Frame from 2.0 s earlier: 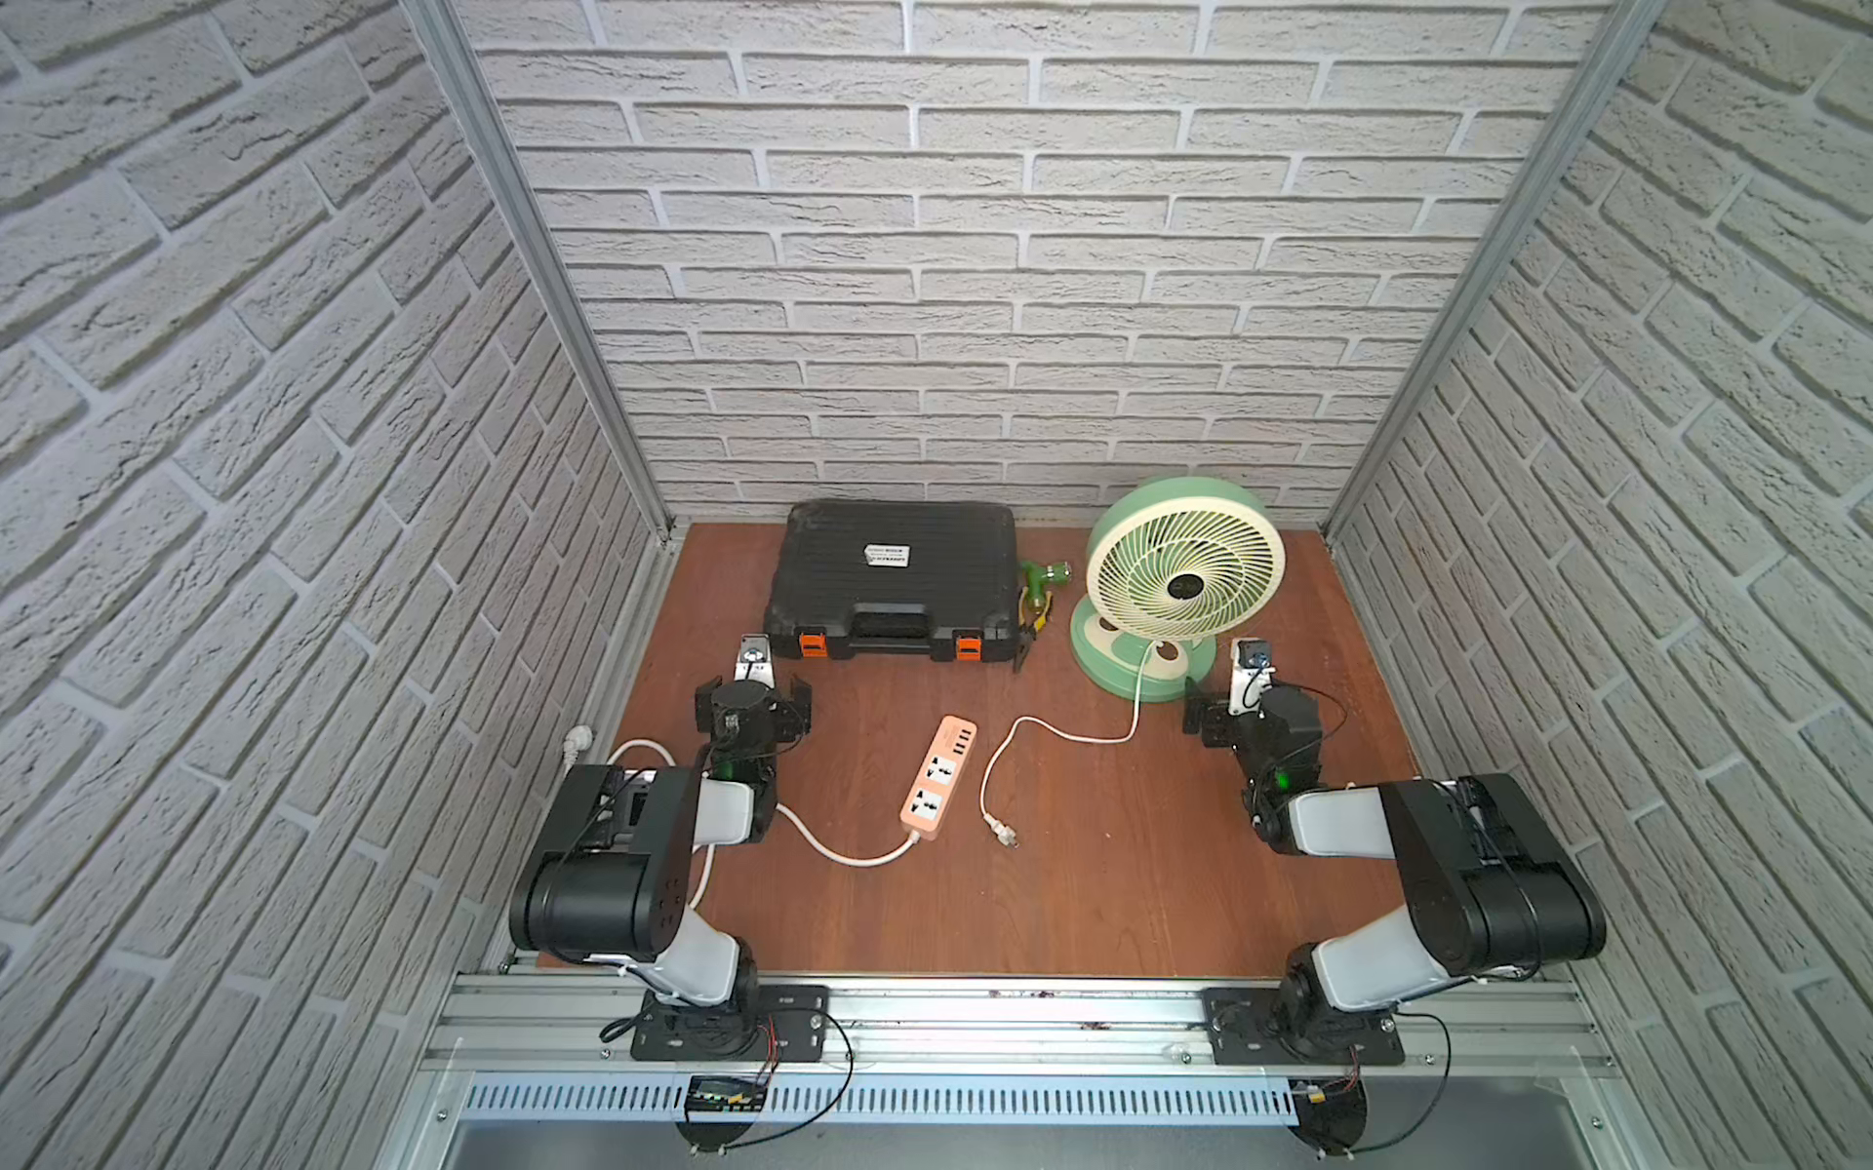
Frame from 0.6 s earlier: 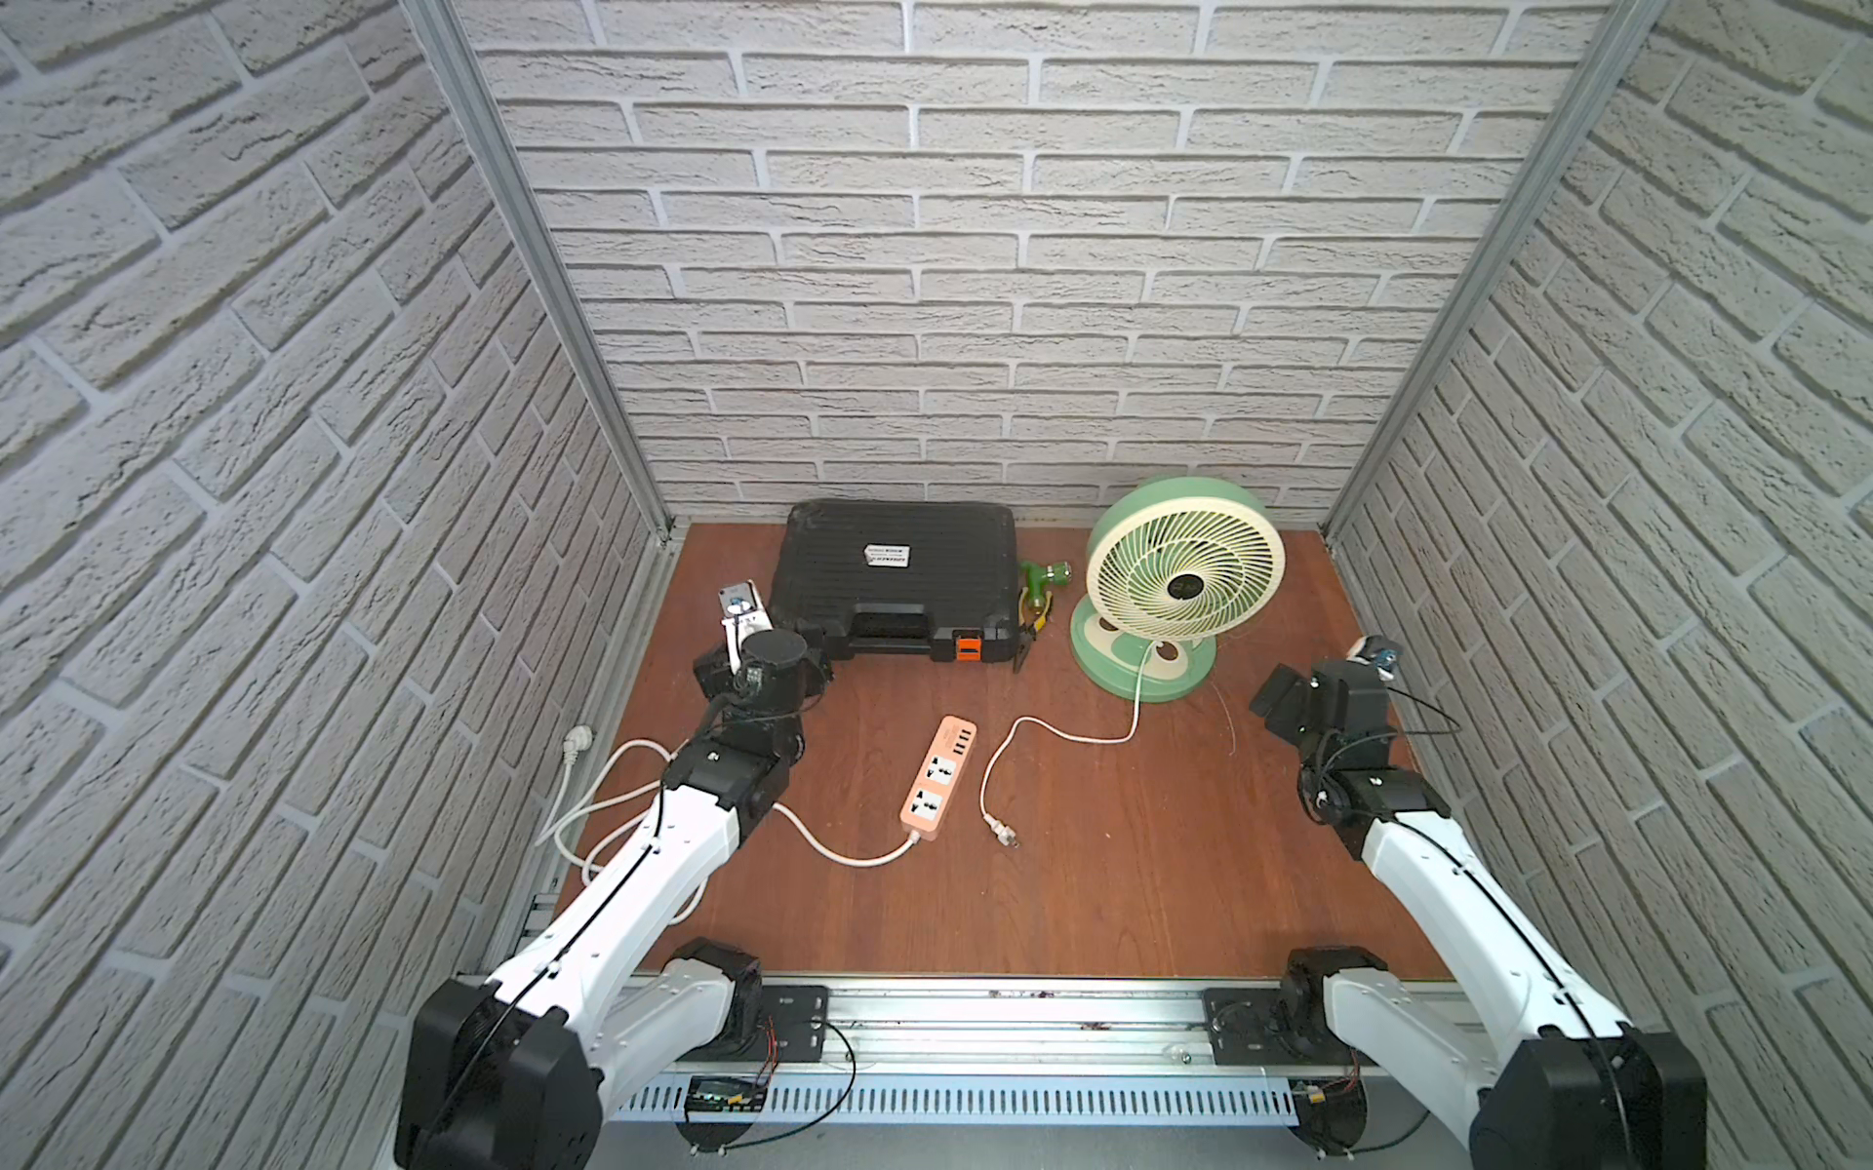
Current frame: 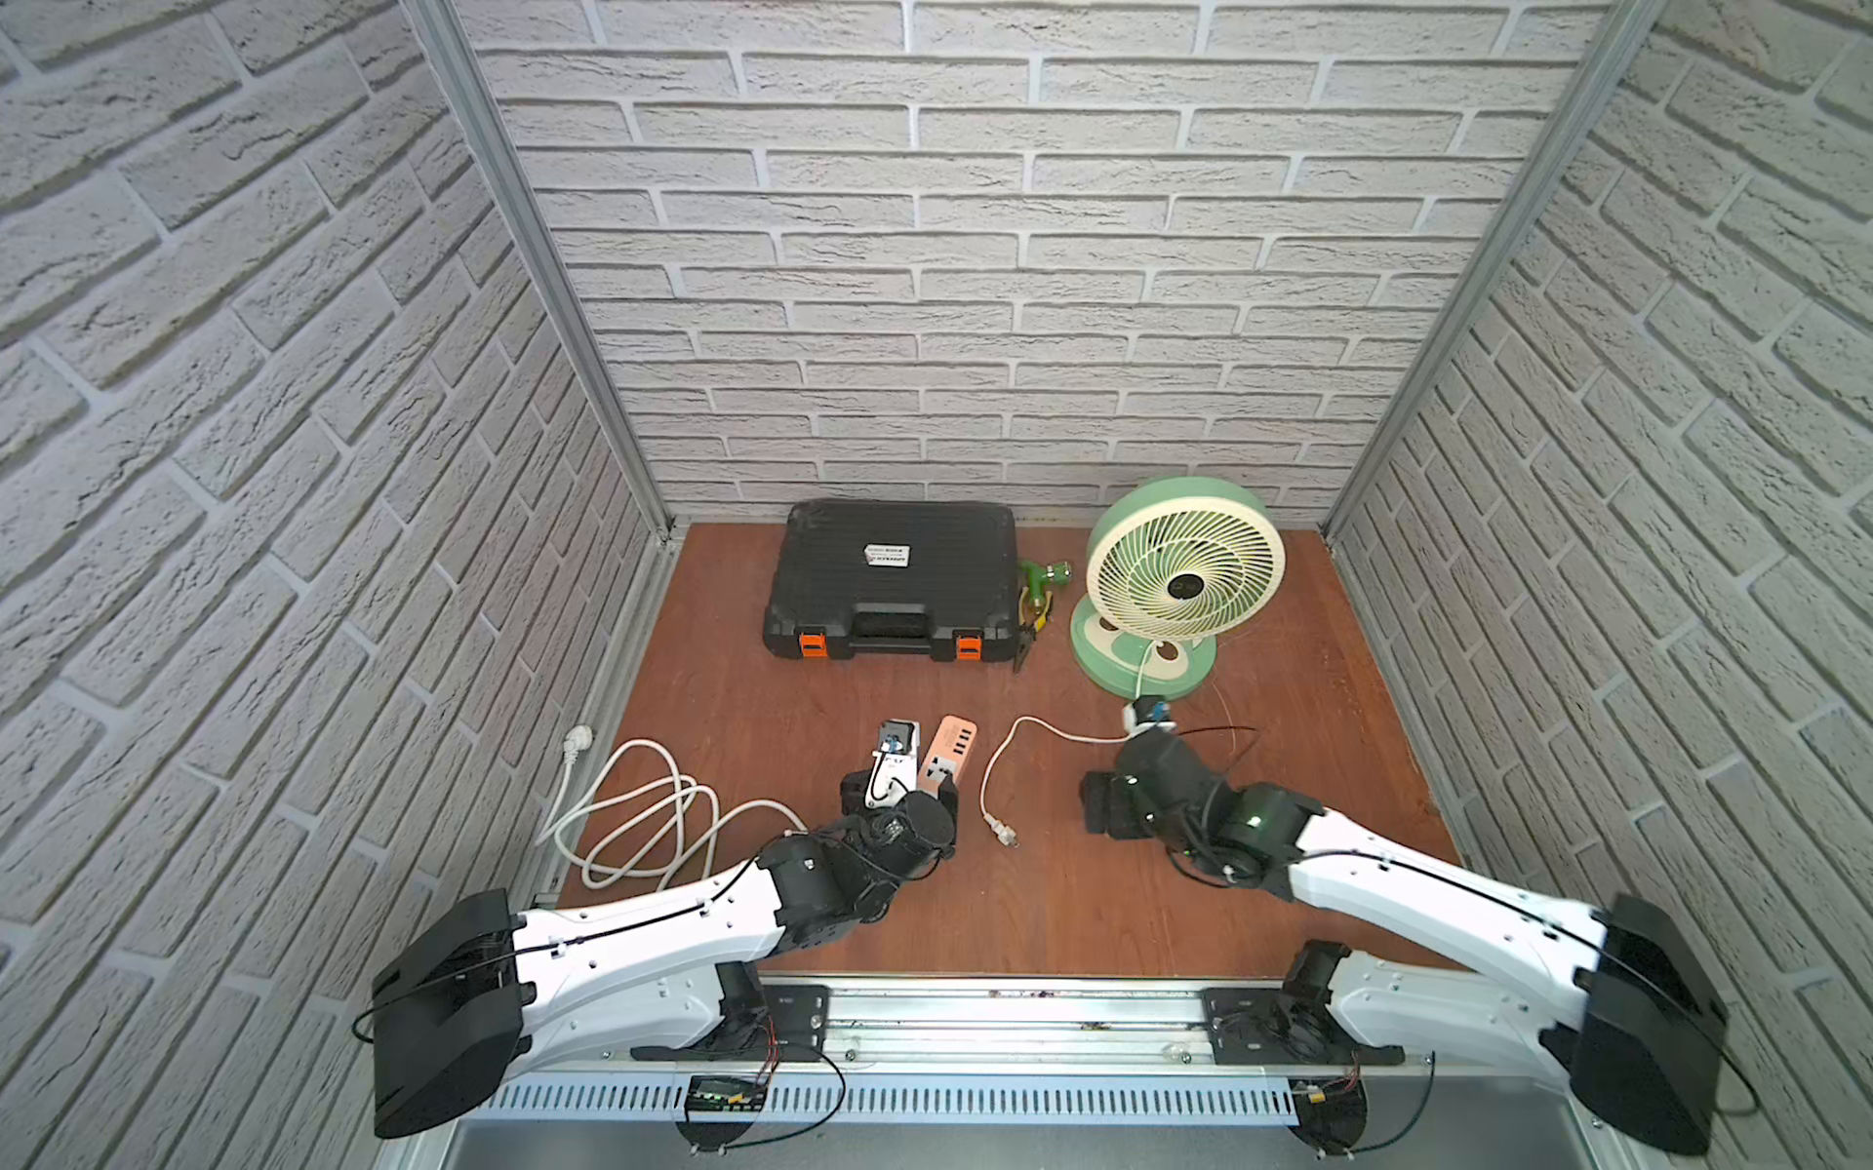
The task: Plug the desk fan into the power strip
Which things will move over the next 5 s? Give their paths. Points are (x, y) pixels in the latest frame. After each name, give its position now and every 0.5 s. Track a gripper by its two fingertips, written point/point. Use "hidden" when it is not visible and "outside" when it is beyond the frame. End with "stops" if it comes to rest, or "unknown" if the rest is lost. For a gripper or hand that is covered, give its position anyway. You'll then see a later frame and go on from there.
white fan plug: (1001, 834) hidden hidden hidden hidden hidden (1034, 838) (1036, 800) (1037, 759) stops
robot's left gripper: (886, 775)/(948, 776) (835, 792)/(891, 776) (839, 801)/(895, 786) (840, 802)/(896, 787) (847, 806)/(904, 793) (844, 803)/(901, 788) (852, 801)/(912, 789) (933, 770)/(991, 778) (1018, 776)/(1067, 798) (1038, 771)/(1073, 790) (1037, 769)/(1061, 781)
robot's right gripper: (1079, 786)/(1143, 784) (978, 824)/(1030, 810) (975, 824)/(1017, 811) (999, 827)/(1027, 818) (998, 812)/(1032, 799) (1006, 823)/(1026, 813) (1029, 818)/(1035, 816) (1024, 764)/(1030, 764) (1036, 733)/(1040, 734) (1036, 727)/(1040, 728) (1042, 742)/(1045, 743)

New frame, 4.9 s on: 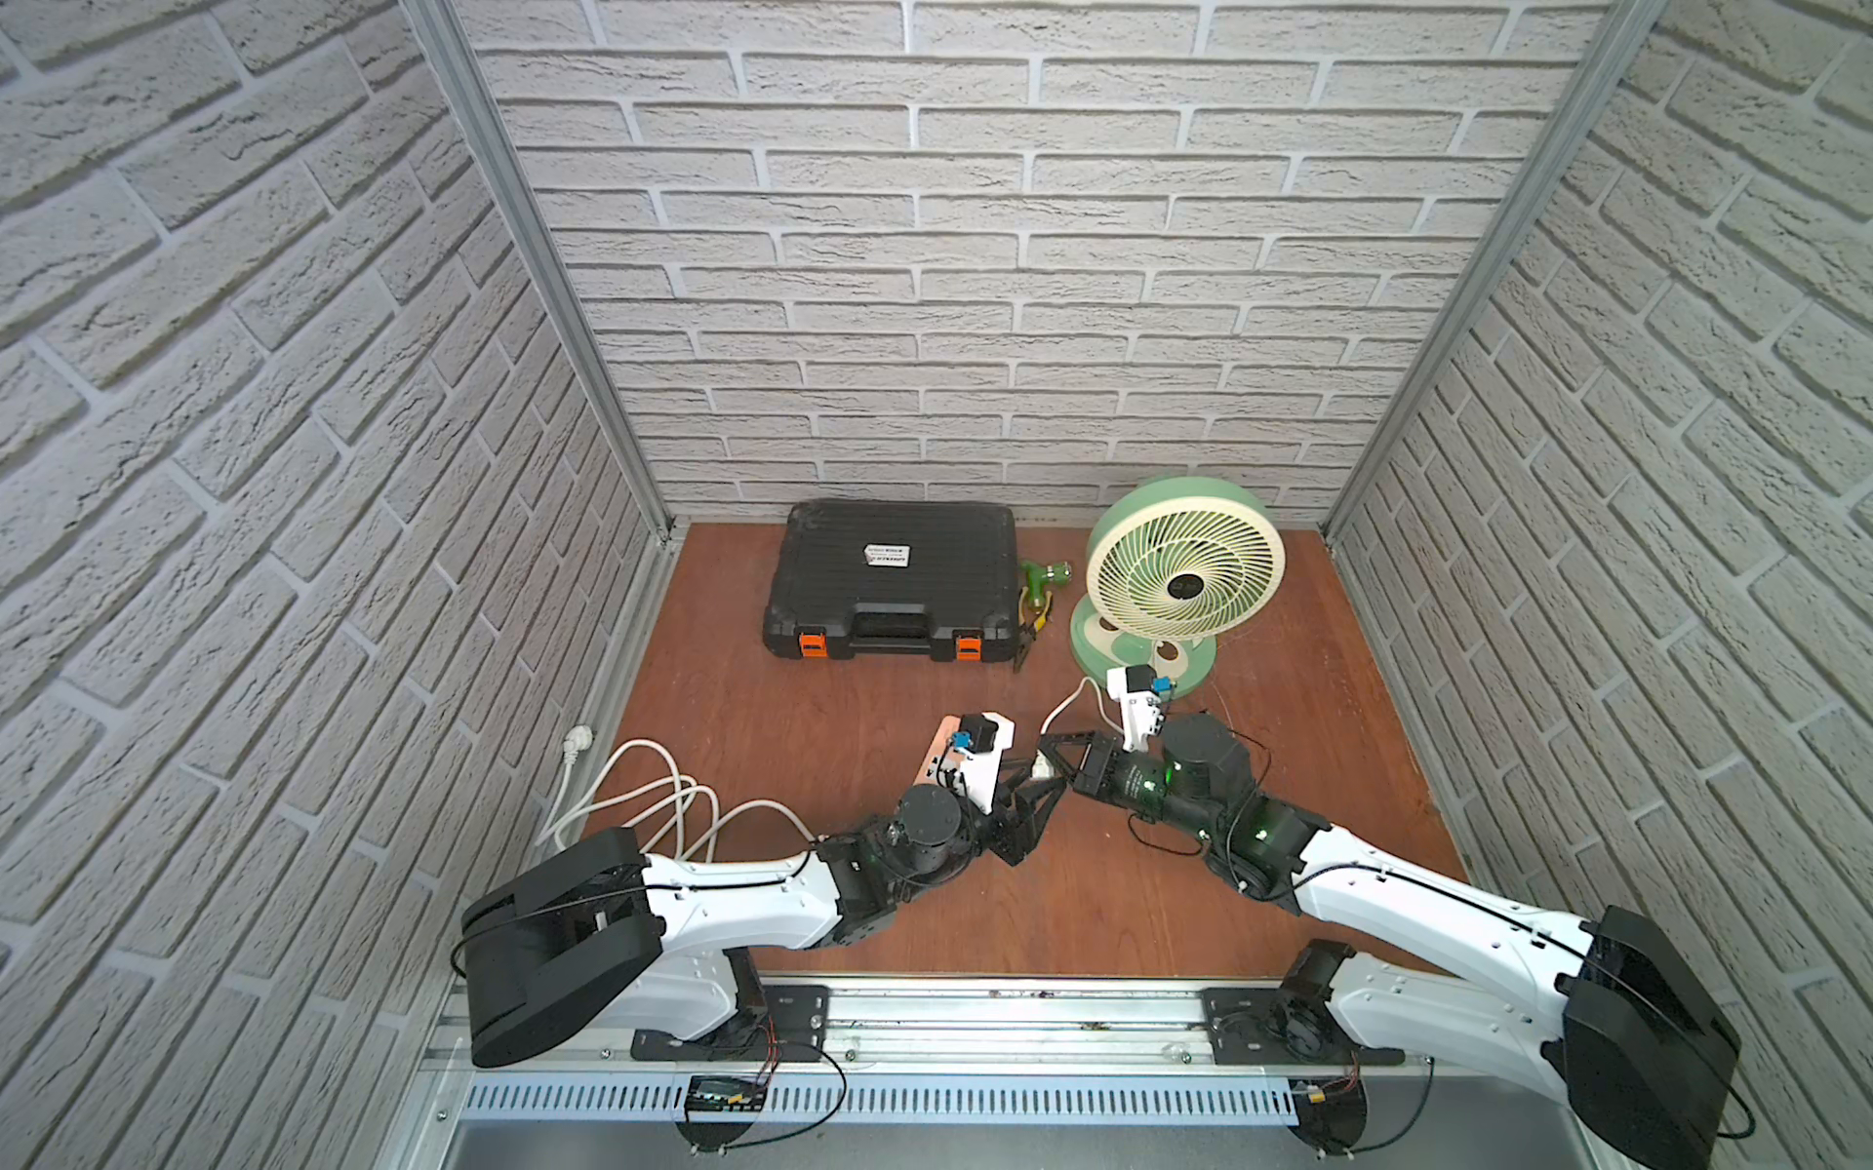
white fan plug: (1042, 763) (1048, 760) (1051, 763) (1051, 766) (1042, 770) (1037, 780) (1042, 790) (1051, 800) (1055, 808) stops
robot's left gripper: (1035, 768)/(1064, 782) (1047, 779)/(1065, 788) (1040, 772)/(1064, 784) (1046, 772)/(1063, 780) (1036, 773)/(1053, 783) (1033, 786)/(1049, 804) (1038, 803)/(1052, 823) (1045, 810)/(1058, 832) stops
robot's right gripper: (1040, 741)/(1043, 743) (1048, 732)/(1050, 734) (1050, 739)/(1052, 740) (1049, 743)/(1052, 744) (1043, 751)/(1063, 758) (1063, 750)/(1092, 753) (1046, 794)/(1072, 796) (1047, 804)/(1069, 805) (1049, 809)/(1063, 809) stops

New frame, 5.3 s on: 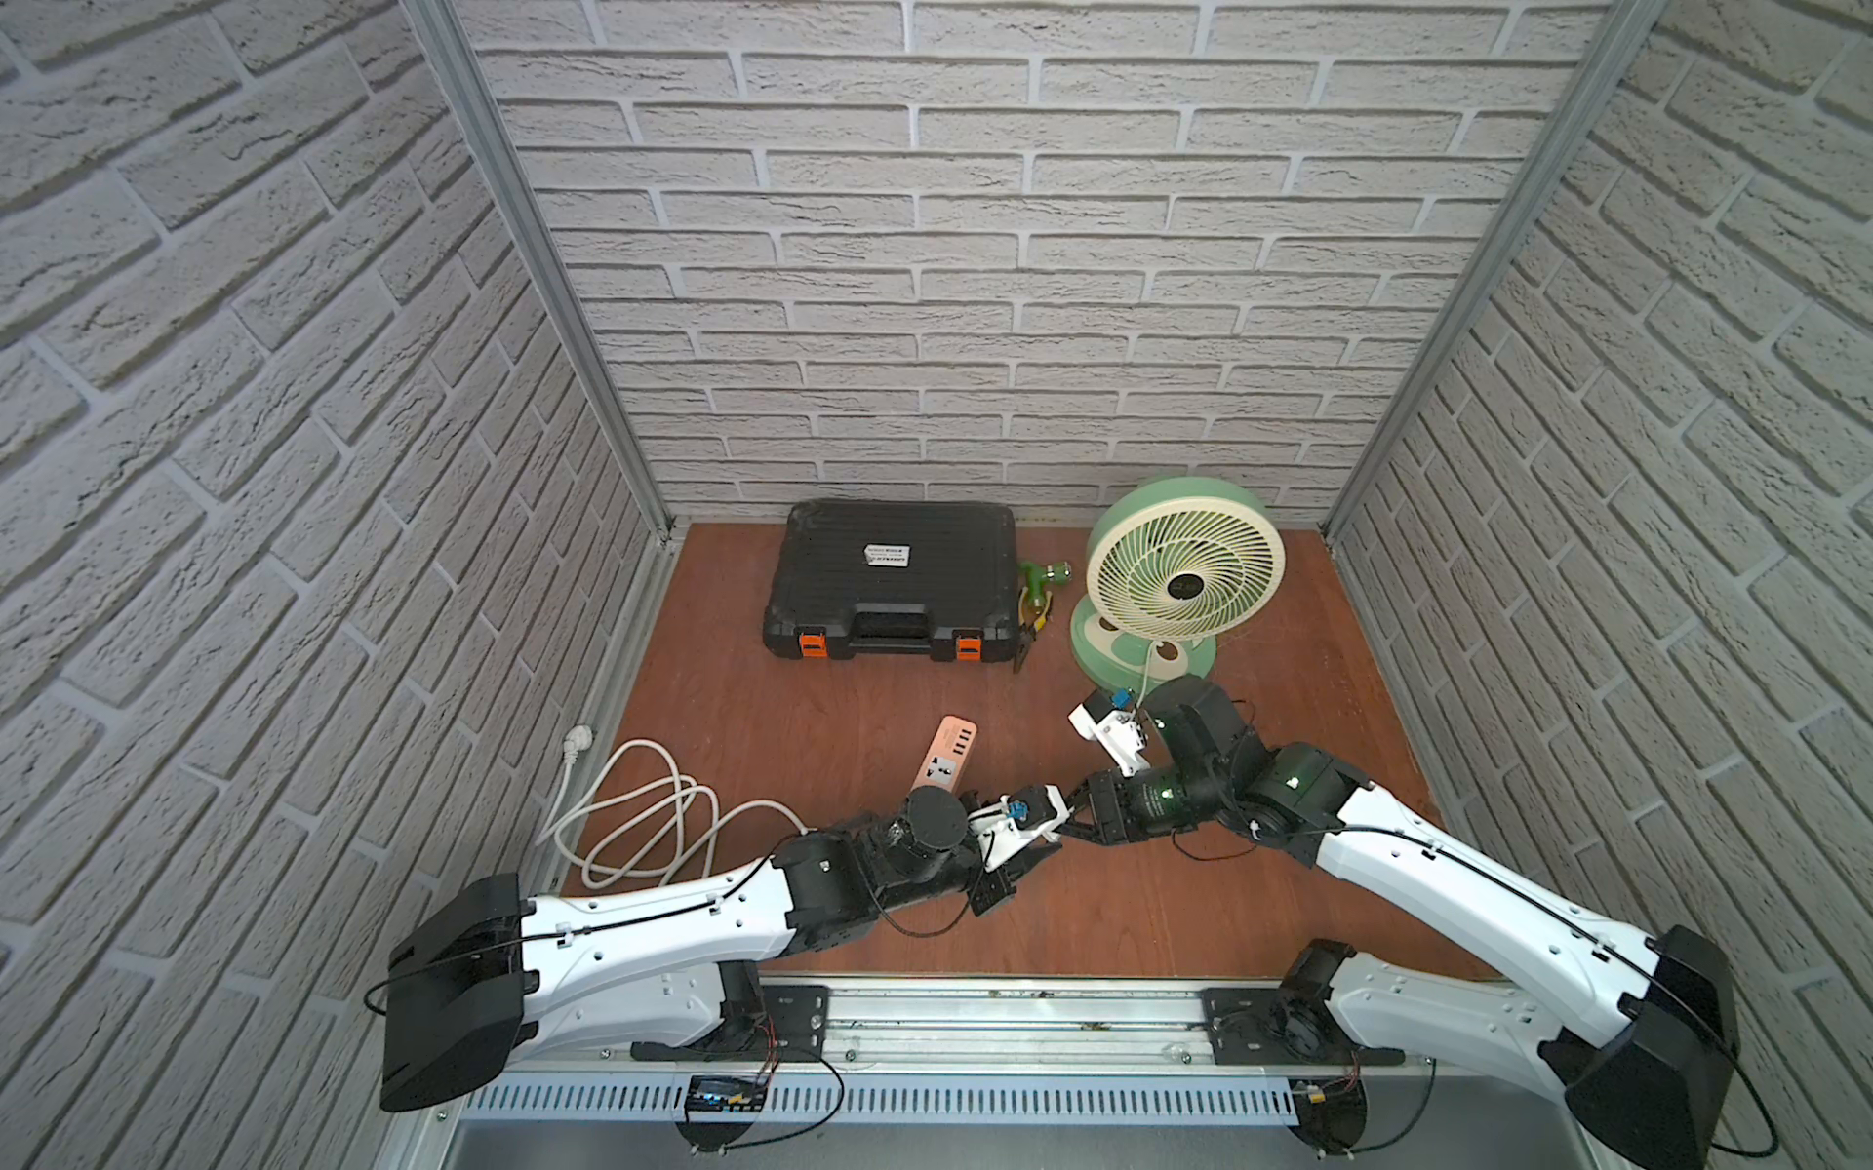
white fan plug: (1059, 816) (1062, 820) (1069, 818) (1090, 801) stops
robot's left gripper: (1048, 825)/(1060, 848) (1045, 821)/(1059, 848) (990, 763)/(1046, 830) (884, 761)/(956, 786) (893, 789)/(965, 803) (908, 789)/(975, 797) (903, 807)/(966, 806) (915, 807)/(958, 803) (936, 805)/(972, 797) (958, 814)/(992, 801) (965, 815)/(999, 803)
robot's right gripper: (1050, 822)/(1063, 821) (1052, 823)/(1059, 823) (1067, 804)/(1075, 804) (1094, 791)/(1104, 792) stops

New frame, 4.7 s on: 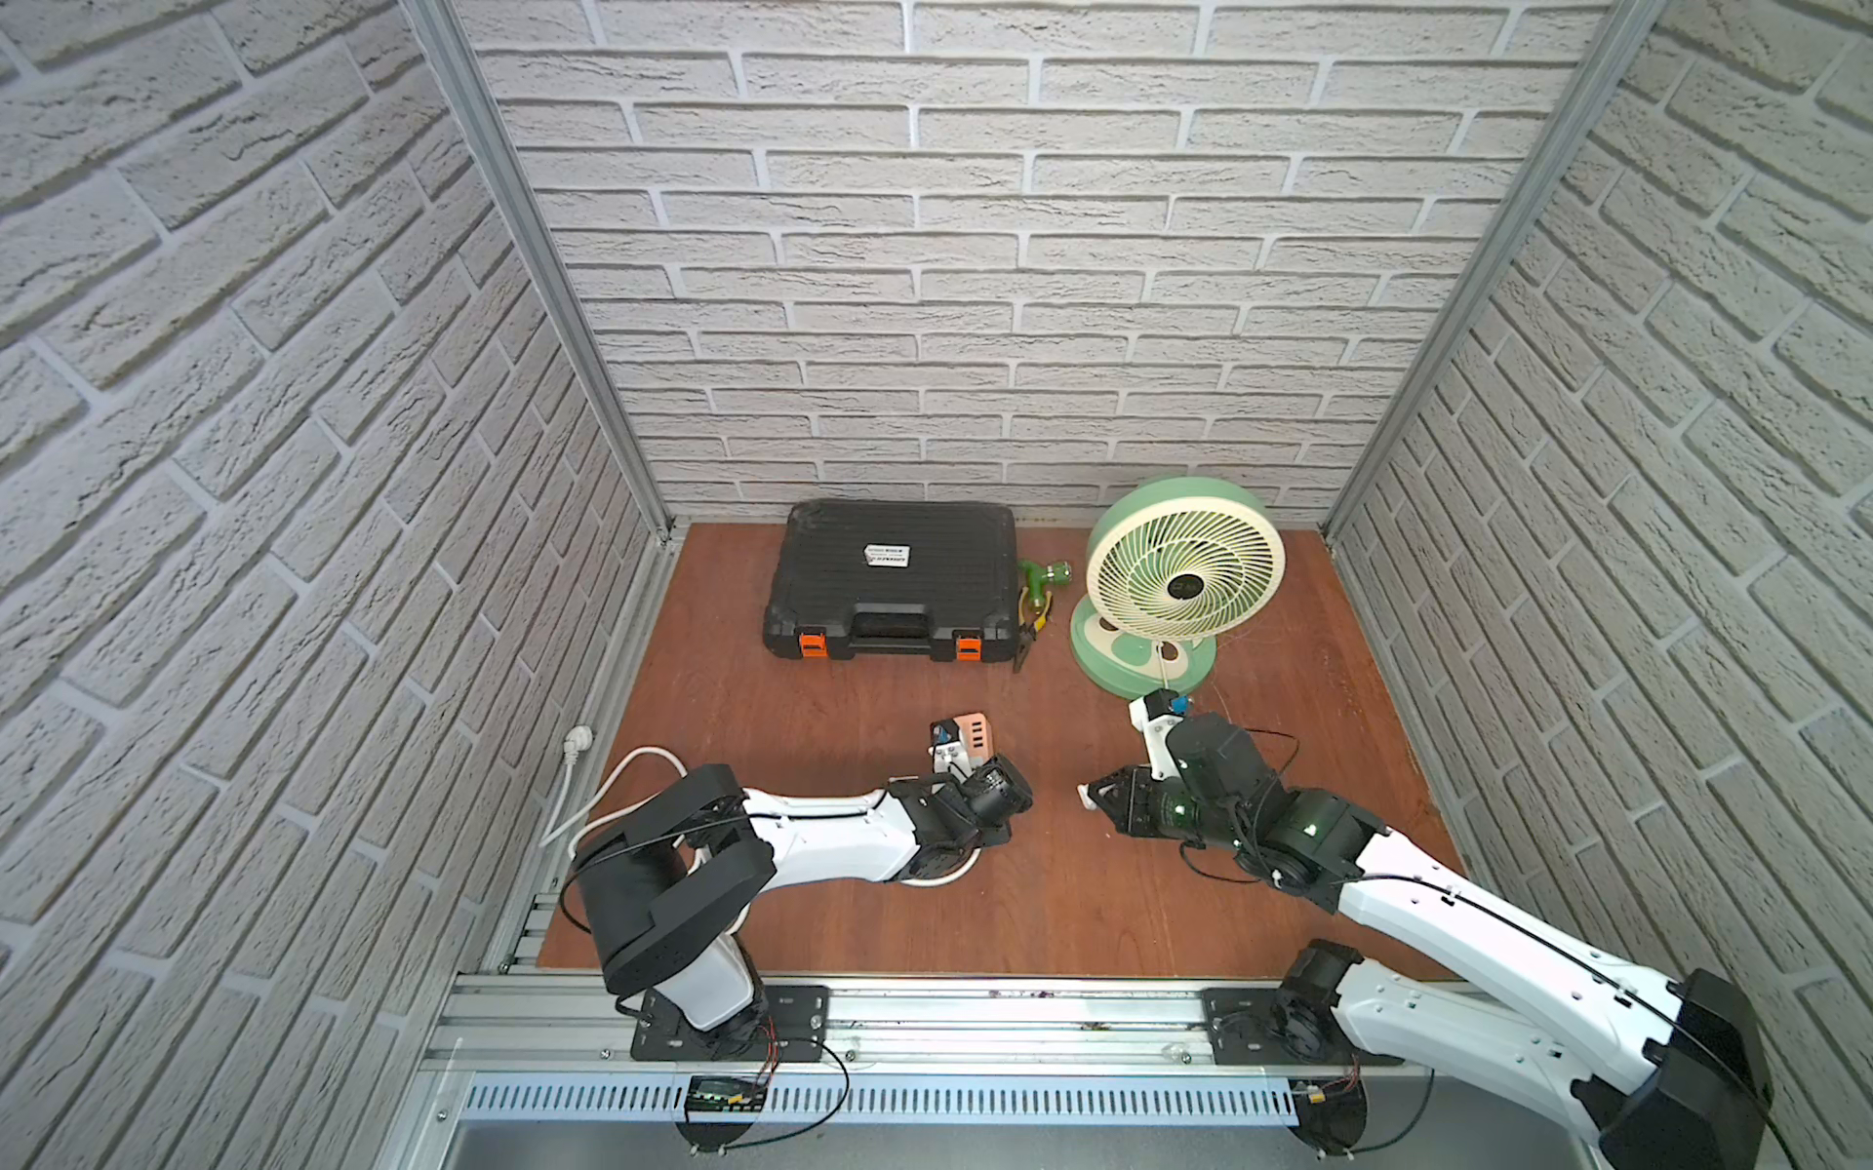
white fan plug: (1089, 796) (1088, 799) (1084, 801) (1078, 801) (1068, 801) (1062, 798) (1057, 797) (1048, 795) (1038, 797) (1031, 799) hidden
robot's left gripper: (963, 817)/(998, 804) (964, 815)/(1000, 804) (951, 803)/(1009, 795) (907, 785)/(974, 779) (879, 809)/(893, 806) (894, 815)/(895, 815) (918, 808)/(919, 808) (939, 819)/(941, 819) (956, 818)/(957, 817) stops
robot's right gripper: (1091, 791)/(1099, 792) (1088, 794)/(1097, 795) (1087, 795)/(1096, 795) (1084, 795)/(1093, 795) (1068, 795)/(1077, 795) (1060, 788)/(1070, 788) (1059, 787)/(1069, 787) (1048, 790)/(1058, 790) stops

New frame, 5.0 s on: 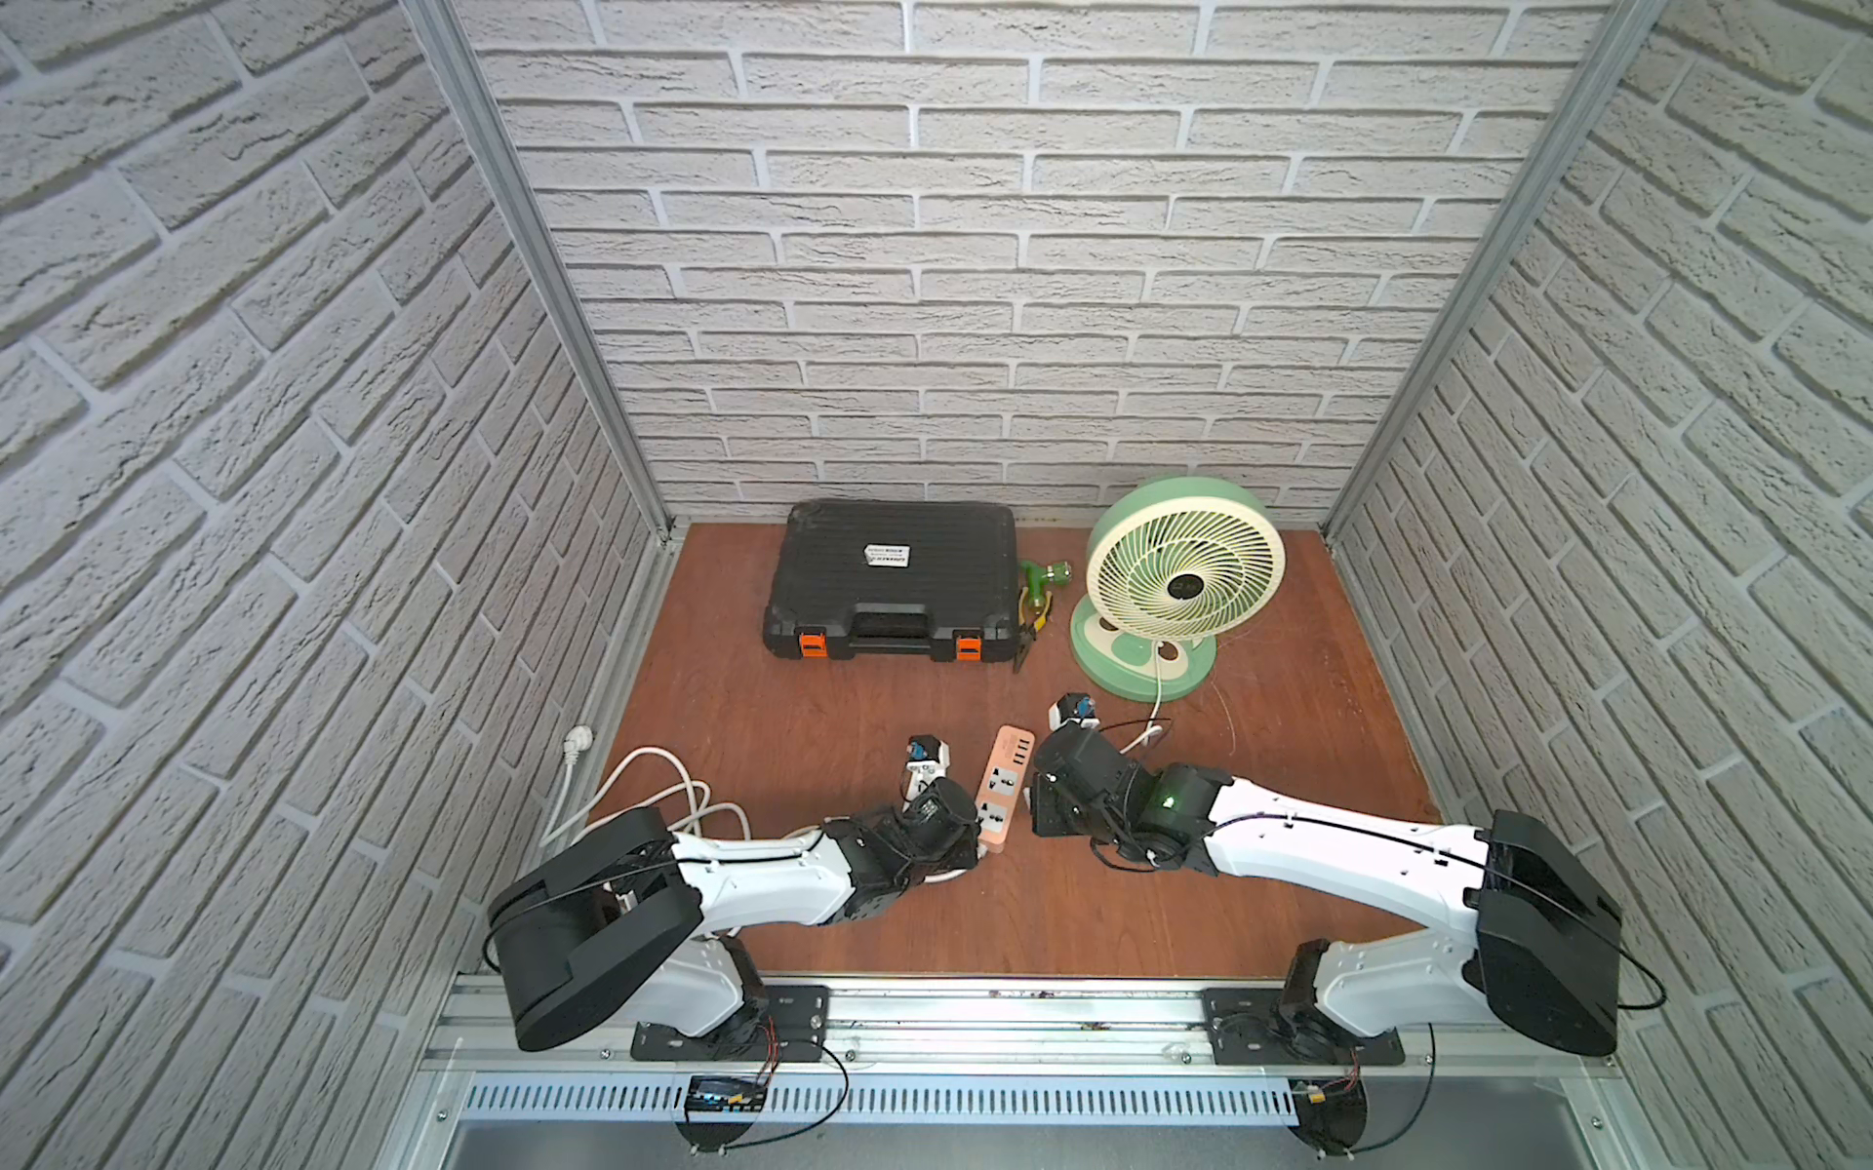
robot's left gripper: (964, 820)/(965, 820) (941, 810)/(943, 810) (931, 821)/(933, 821) (949, 812)/(985, 813) (961, 792)/(1015, 803) (958, 797)/(1016, 806) (957, 794)/(994, 790) stops
robot's right gripper: (1034, 792)/(1044, 792) (1023, 788)/(1034, 788) (1005, 787)/(1017, 787) (1053, 768)/(1065, 769) (1125, 769)/(1137, 772) (1115, 773)/(1125, 775) (1094, 781)/(1105, 784) (1078, 782)/(1088, 784) stops

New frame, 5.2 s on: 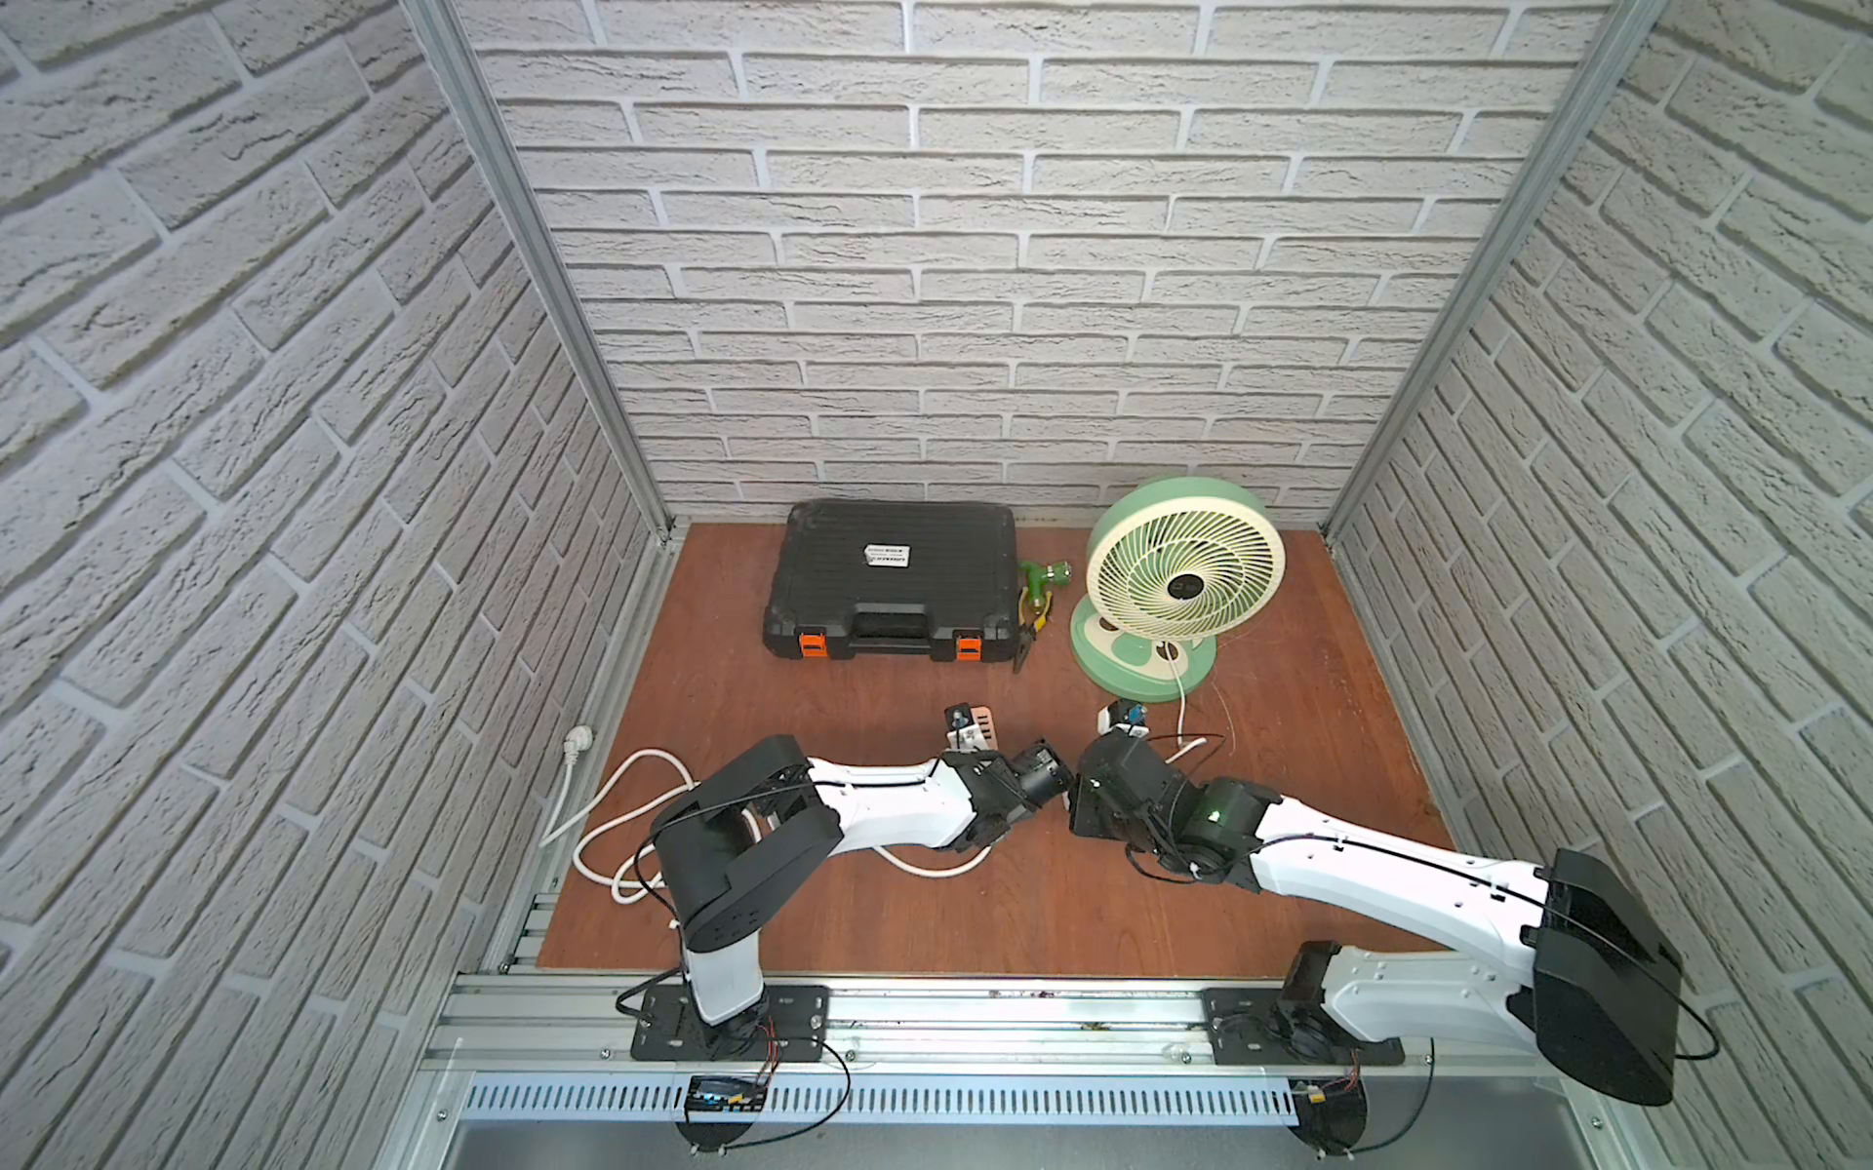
robot's left gripper: (965, 805)/(1004, 785) (954, 811)/(1007, 786) (938, 799)/(995, 775) (886, 823)/(906, 815) (902, 821)/(904, 820) (940, 811)/(942, 811) (954, 808)/(955, 808) (958, 808)/(959, 807) (956, 808)/(957, 807) (941, 796)/(951, 790) (914, 800)/(917, 799)
robot's right gripper: (1072, 792)/(1082, 794) (1072, 792)/(1082, 793) (1058, 784)/(1069, 785) (1001, 787)/(1012, 786) (983, 788)/(994, 787) (981, 789)/(993, 788) (981, 785)/(992, 786) (981, 789)/(993, 789) (979, 783)/(991, 784) (975, 780)/(986, 781) (989, 781)/(1001, 782)

